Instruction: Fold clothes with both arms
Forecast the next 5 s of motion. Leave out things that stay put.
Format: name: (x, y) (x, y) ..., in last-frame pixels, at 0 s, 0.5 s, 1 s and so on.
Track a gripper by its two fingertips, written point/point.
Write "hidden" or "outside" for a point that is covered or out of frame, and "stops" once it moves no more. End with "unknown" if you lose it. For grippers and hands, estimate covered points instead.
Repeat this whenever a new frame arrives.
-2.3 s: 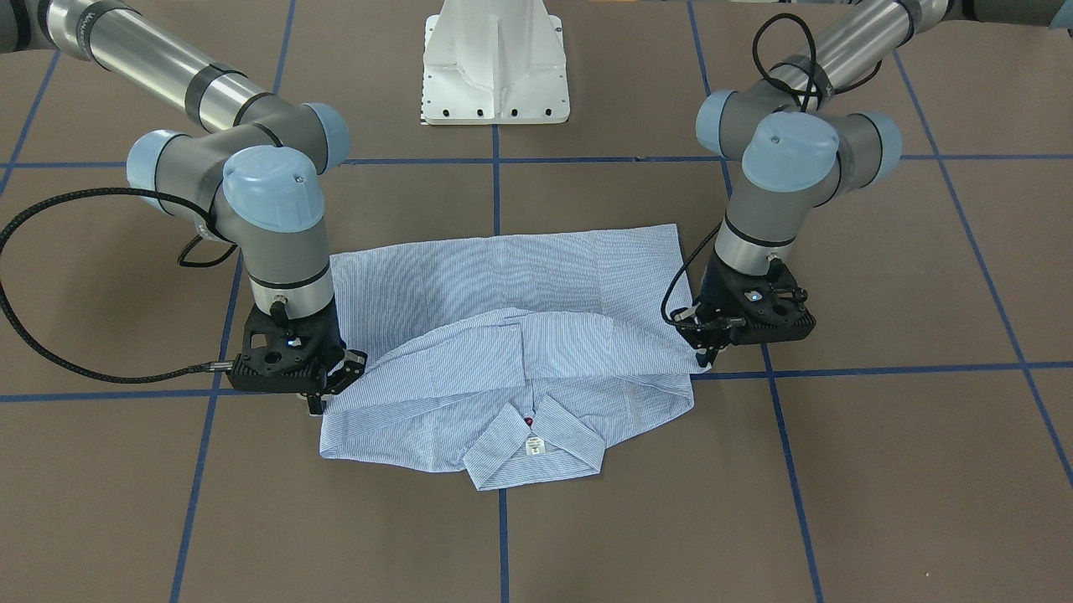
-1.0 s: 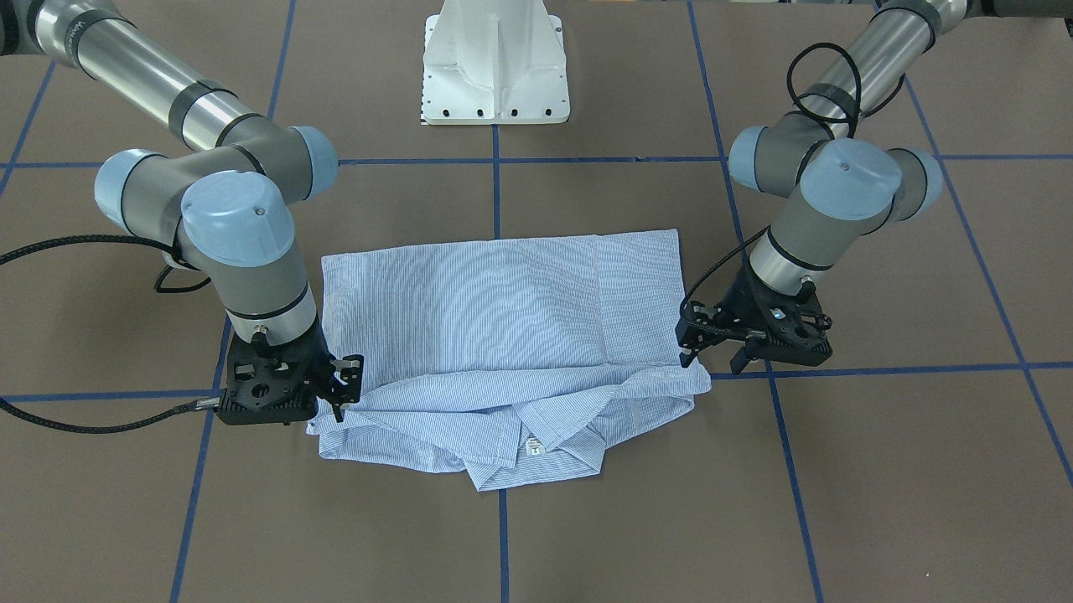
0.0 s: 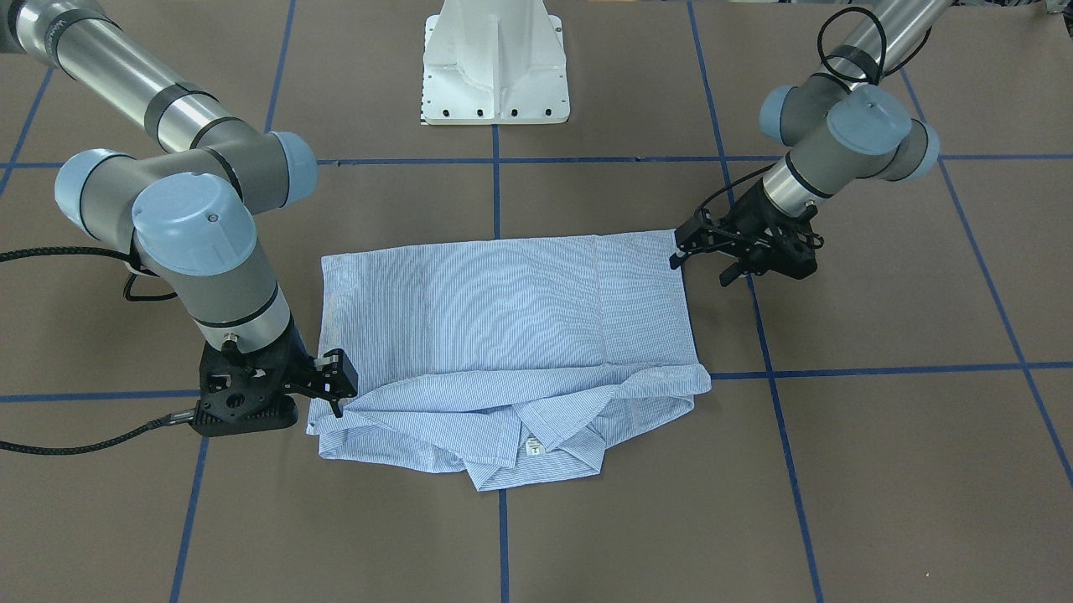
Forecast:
light blue striped shirt: (508, 350) (508, 350) (508, 350) (508, 350) (542, 368) (582, 388) (621, 408) (634, 415) stops
robot's left gripper: (719, 284)/(672, 267) (685, 259)/(641, 242) (672, 252)/(639, 239) (663, 245)/(644, 238) (675, 234)/(675, 234) (753, 302)/(752, 302) (814, 465)/(813, 465) (844, 530)/(816, 529) (860, 476)/(792, 469) (858, 464)/(792, 457) (858, 462)/(792, 455)
robot's right gripper: (338, 412)/(264, 421) (338, 411)/(263, 420) (337, 411)/(263, 420) (338, 410)/(263, 419) (338, 410)/(263, 419) (338, 409)/(263, 418) (341, 408)/(266, 417) (363, 401)/(290, 408) (452, 346)/(390, 338) (483, 314)/(437, 294) (490, 300)/(457, 282)

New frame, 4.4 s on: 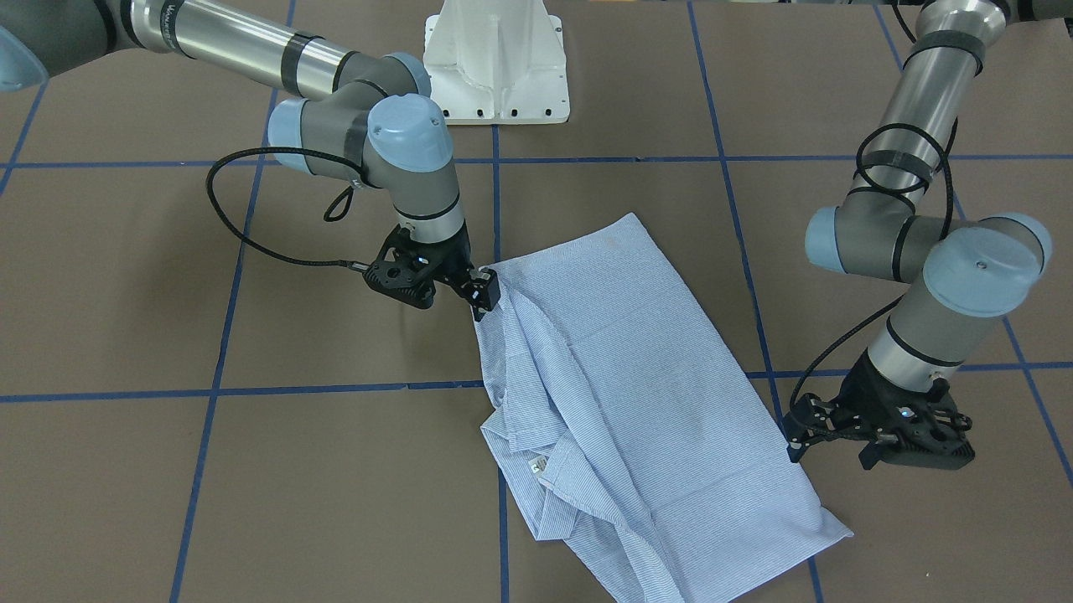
light blue striped shirt: (639, 419) (639, 419) (639, 419) (618, 400) (590, 374) (562, 348) (550, 337) stops
robot's left gripper: (859, 465)/(792, 457) (858, 462)/(792, 455) (858, 462)/(792, 455) (857, 462)/(791, 454) (853, 460)/(787, 452) (849, 459)/(782, 450) (847, 454)/(781, 444) (844, 448)/(778, 438) (836, 439)/(773, 428) stops
robot's right gripper: (480, 317)/(433, 298) (489, 301)/(455, 283) (490, 299)/(463, 284) (478, 293)/(478, 293) (449, 268)/(449, 268) (430, 185)/(430, 184) (431, 173)/(420, 170) (466, 210)/(410, 208) (477, 232)/(422, 246) (489, 235)/(440, 251) (489, 239)/(443, 254)

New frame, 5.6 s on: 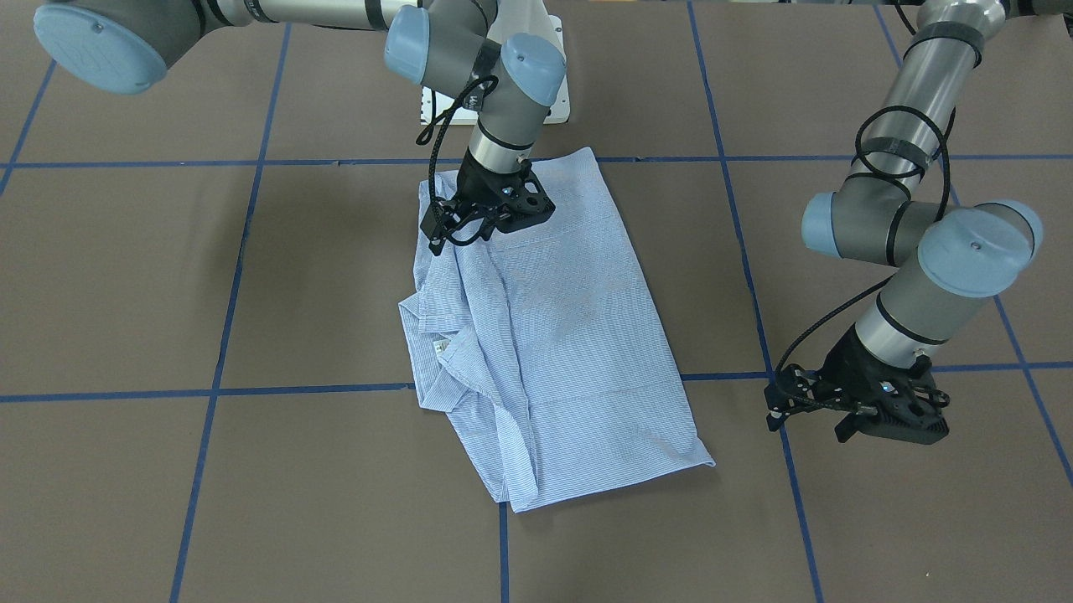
robot's left gripper: (834, 438)/(771, 427) (834, 437)/(771, 427) (834, 437)/(771, 427) (831, 436)/(768, 425) (822, 433)/(759, 421) (816, 431)/(754, 419) (796, 415)/(735, 403) (744, 320)/(690, 308) (689, 233)/(641, 221) (661, 203)/(615, 193) (654, 196)/(608, 189)
robot's right gripper: (481, 238)/(436, 252) (479, 238)/(435, 253) (483, 230)/(441, 245) (471, 240)/(428, 255) (410, 268)/(363, 286) (344, 255)/(290, 274) (377, 255)/(311, 269) (394, 263)/(327, 267) (401, 263)/(339, 263) (406, 255)/(344, 255) (410, 251)/(350, 250)

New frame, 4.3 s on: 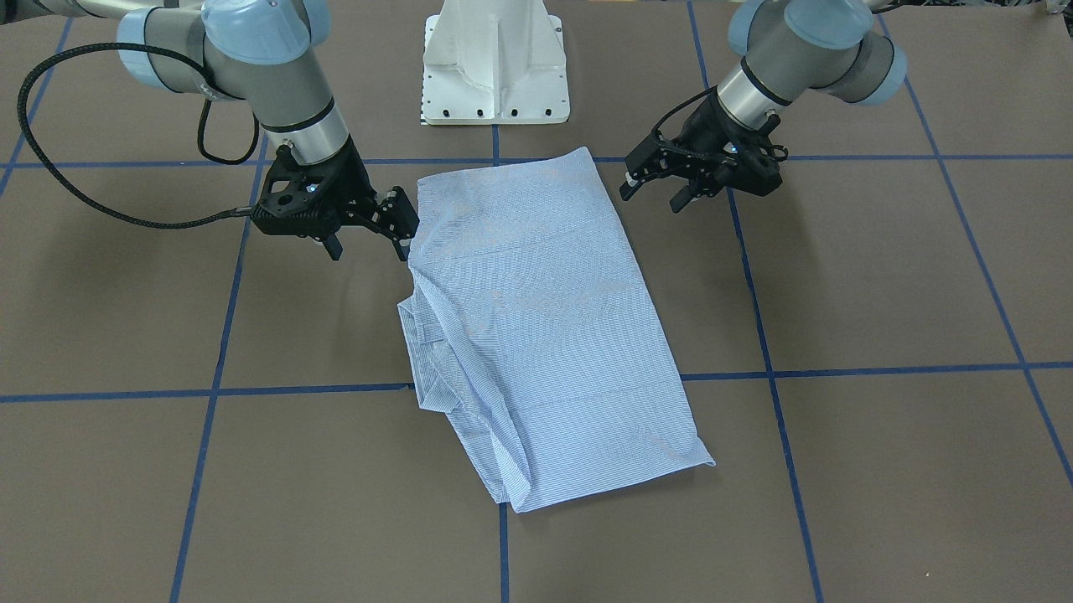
robot's left gripper: (671, 211)/(624, 200) (656, 198)/(610, 190) (651, 193)/(605, 187) (645, 190)/(599, 186) (637, 184)/(592, 180) (631, 179)/(586, 177) (610, 169)/(569, 171) (587, 167)/(562, 168) (591, 168)/(567, 170) (588, 169)/(570, 171) (579, 169)/(579, 169)
robot's right gripper: (404, 258)/(342, 258) (407, 254)/(346, 253) (413, 249)/(353, 247) (418, 244)/(359, 242) (425, 239)/(368, 234) (433, 234)/(377, 228) (435, 232)/(379, 227) (434, 232)/(379, 227) (433, 233)/(377, 228) (433, 233)/(378, 227) (440, 223)/(391, 210)

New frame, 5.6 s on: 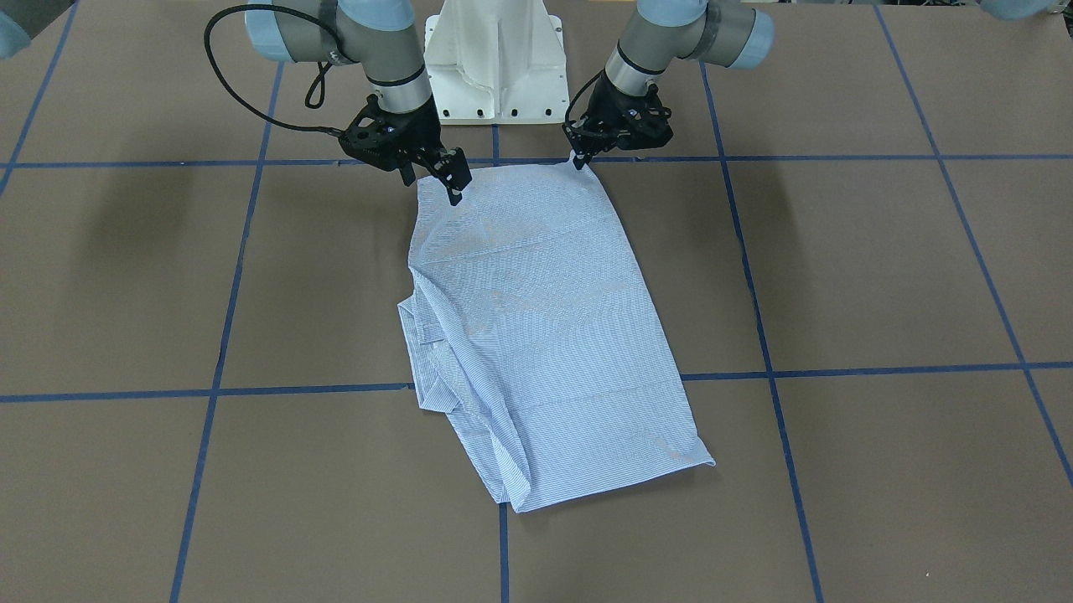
light blue striped shirt: (550, 337) (550, 337) (550, 337) (550, 337) (550, 337) (550, 337) (550, 337) (547, 328) (526, 262) (517, 231) (526, 253)
robot's left gripper: (578, 168)/(578, 168) (578, 167)/(578, 168) (578, 167)/(577, 167) (578, 167)/(578, 167) (580, 167)/(579, 167) (580, 166)/(579, 166) (579, 164)/(578, 164) (571, 149)/(570, 149) (556, 90)/(556, 90) (562, 52)/(561, 52) (580, 121)/(579, 121)
robot's right gripper: (455, 203)/(412, 185) (451, 196)/(410, 177) (451, 197)/(415, 179) (455, 199)/(424, 183) (456, 199)/(436, 188) (454, 197)/(444, 191) (449, 196)/(448, 196) (447, 186)/(446, 185) (427, 115)/(426, 115) (420, 90)/(420, 90) (449, 164)/(448, 163)

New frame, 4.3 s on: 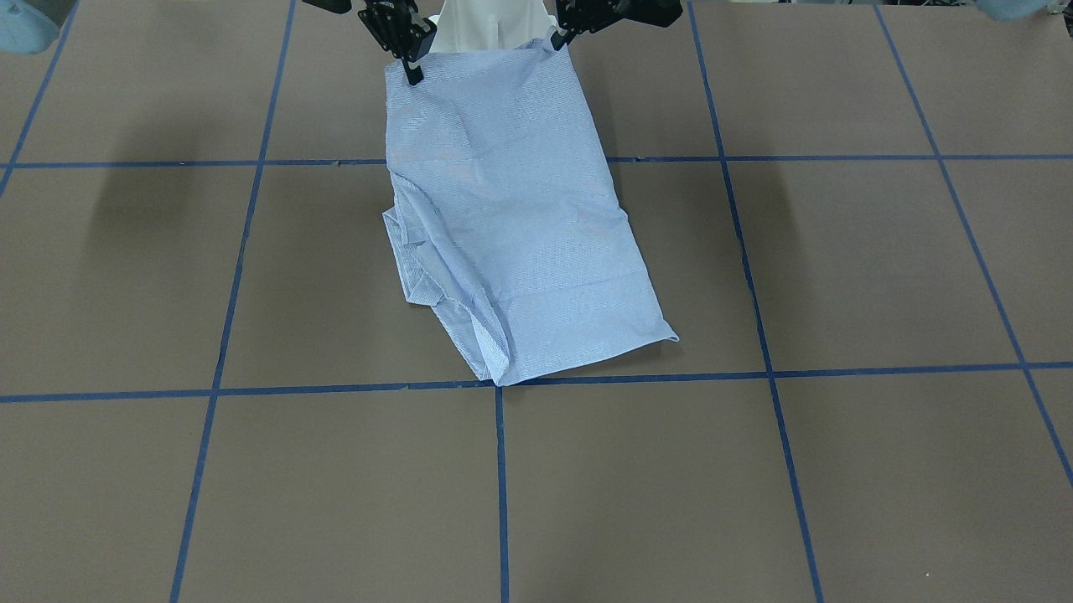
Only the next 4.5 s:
light blue striped shirt: (513, 221) (522, 243) (531, 265) (544, 289) (555, 308) (556, 311) stops
robot's left gripper: (556, 51)/(556, 51) (572, 82)/(571, 82) (594, 173)/(594, 173) (625, 257)/(625, 257) (651, 320)/(650, 320) (674, 338)/(647, 341) (727, 329)/(664, 322) (823, 317)/(755, 298) (1011, 300)/(936, 275) outside/(1059, 241)
robot's right gripper: (417, 85)/(416, 84) (436, 125)/(435, 125) (464, 217)/(463, 217) (488, 299)/(487, 299) (479, 336)/(478, 336) (490, 358)/(464, 352) (466, 376)/(399, 368) (301, 370)/(221, 377) (94, 318)/(3, 339) outside

